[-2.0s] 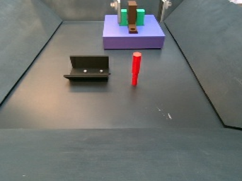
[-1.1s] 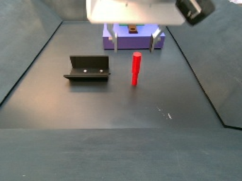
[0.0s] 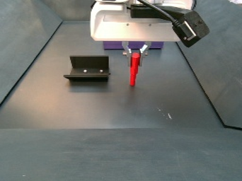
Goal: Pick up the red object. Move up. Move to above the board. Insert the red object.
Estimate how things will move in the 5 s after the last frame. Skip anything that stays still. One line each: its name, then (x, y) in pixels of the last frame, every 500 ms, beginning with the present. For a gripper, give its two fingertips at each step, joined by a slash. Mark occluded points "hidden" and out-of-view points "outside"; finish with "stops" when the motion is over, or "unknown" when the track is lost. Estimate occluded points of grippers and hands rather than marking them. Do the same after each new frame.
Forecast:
red peg: (134, 68) (137, 70) (139, 70) (142, 58) (147, 20) (146, 1) hidden hidden hidden (127, 0) (127, 1)
gripper: (126, 64)/(140, 64) (129, 66)/(143, 66) (130, 66)/(144, 66) (132, 56)/(147, 56) (138, 6)/(157, 6) outside outside outside outside outside outside

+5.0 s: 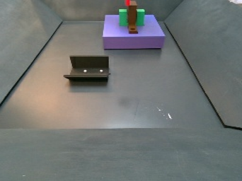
red peg: (127, 1) (127, 3) (129, 4) (131, 6) (133, 9) (135, 13) (135, 13) (135, 13) (135, 13) (133, 13) (134, 15)
gripper: outside outside outside outside (127, 6)/(138, 6) (130, 8)/(140, 8) (129, 8)/(139, 8) (129, 8)/(139, 8) (129, 8)/(139, 8) (128, 8)/(138, 8) (129, 10)/(139, 10)

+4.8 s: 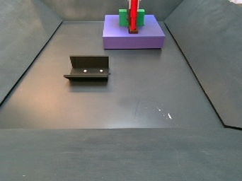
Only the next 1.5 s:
red peg: (134, 13) (134, 18) (134, 22) (134, 24)
gripper: (128, 8)/(138, 8) (129, 12)/(139, 12) (127, 17)/(137, 17) (129, 20)/(139, 20)

